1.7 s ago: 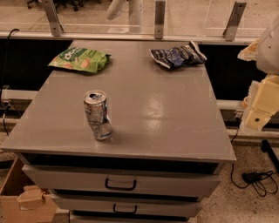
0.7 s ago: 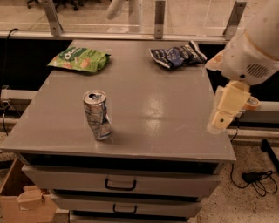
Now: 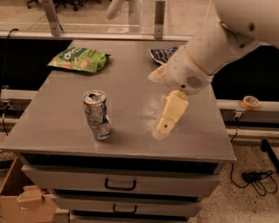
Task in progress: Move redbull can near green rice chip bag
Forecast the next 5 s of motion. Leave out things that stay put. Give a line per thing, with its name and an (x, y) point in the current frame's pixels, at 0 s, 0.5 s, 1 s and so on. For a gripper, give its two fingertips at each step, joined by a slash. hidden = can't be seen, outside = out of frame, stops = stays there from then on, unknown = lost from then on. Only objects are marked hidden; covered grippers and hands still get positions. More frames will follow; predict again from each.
dented Red Bull can: (98, 115) (98, 115) (98, 115) (98, 115) (98, 115) (99, 113) (105, 104) (111, 96) (105, 89) (95, 75) (82, 49)
robot gripper with yellow fingers: (157, 136)/(150, 77) (158, 137)/(150, 77) (143, 138)/(137, 80) (119, 138)/(117, 85) (94, 138)/(99, 94) (88, 123)/(97, 98) (94, 110)/(103, 91) (99, 101)/(108, 84) (94, 94)/(102, 77) (84, 79)/(92, 62) (71, 54)/(79, 37)

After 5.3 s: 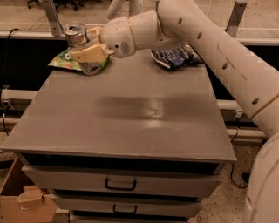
dented Red Bull can: (83, 49) (89, 51) (99, 51) (101, 53) (103, 55) (104, 57) stops
robot gripper with yellow fingers: (72, 54)/(80, 37) (79, 55)/(87, 40) (90, 54)/(97, 42) (92, 55)/(99, 44) (94, 57)/(100, 47) (95, 61)/(104, 47) (95, 70)/(110, 44) (114, 69)/(138, 31) (143, 59)/(170, 11) (144, 57)/(173, 7) (164, 42)/(189, 3)

